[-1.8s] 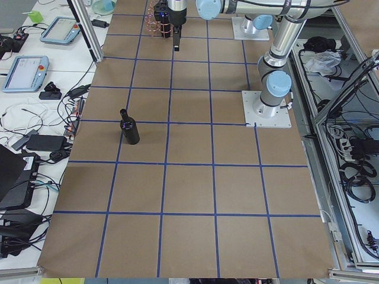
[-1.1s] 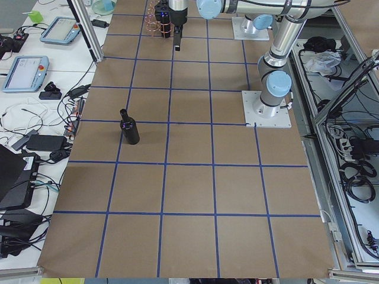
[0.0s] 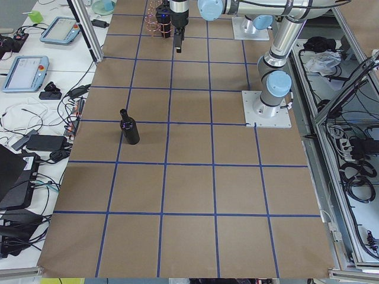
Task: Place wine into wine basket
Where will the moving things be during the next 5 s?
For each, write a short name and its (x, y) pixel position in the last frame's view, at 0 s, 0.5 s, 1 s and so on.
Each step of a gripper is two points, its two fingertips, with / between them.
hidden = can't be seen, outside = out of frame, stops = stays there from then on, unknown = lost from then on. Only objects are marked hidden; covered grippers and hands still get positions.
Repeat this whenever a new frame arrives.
dark wine bottle: (130, 128) (130, 128) (130, 128) (130, 128) (130, 128) (130, 128) (130, 128) (130, 126) (129, 119) (134, 108) (149, 88)
robot's left gripper: (179, 53)/(182, 42) (173, 64)/(175, 52) (154, 85)/(156, 70) (138, 111)/(140, 95) (130, 123)/(133, 107) (125, 125)/(128, 109) (124, 125)/(126, 110) (125, 124)/(126, 114) (125, 120)/(126, 114) (128, 94)/(129, 89) (145, 66)/(146, 62)

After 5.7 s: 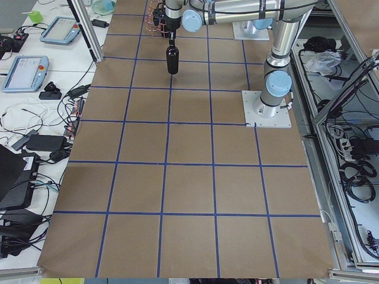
robot's left gripper: (171, 49)/(172, 45) (177, 50)/(178, 46) (179, 51)/(180, 47) (177, 50)/(178, 41) (170, 44)/(170, 33) (167, 56)/(166, 43) (173, 59)/(172, 47) (176, 58)/(176, 46) stops
robot's right gripper: outside outside outside outside outside outside outside outside (173, 11)/(177, 4) (173, 33)/(177, 25) (175, 44)/(177, 34)

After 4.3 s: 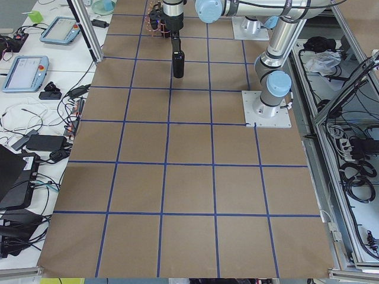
dark wine bottle: (178, 60) (178, 60) (178, 60) (179, 58) (180, 54) (181, 50) hidden hidden hidden hidden hidden
robot's left gripper: (177, 58)/(176, 45) (178, 58)/(177, 45) (178, 58)/(178, 45) (179, 58)/(178, 45) (179, 58)/(178, 46) (179, 58)/(178, 46) (179, 58)/(178, 45) (179, 57)/(178, 44) (179, 57)/(179, 44) (179, 48)/(180, 36) (180, 45)/(181, 33)
robot's right gripper: (173, 26)/(178, 18) (174, 42)/(177, 32) (176, 47)/(178, 37) (177, 47)/(178, 42) (179, 46)/(180, 43) (180, 23)/(180, 20) outside outside outside outside outside

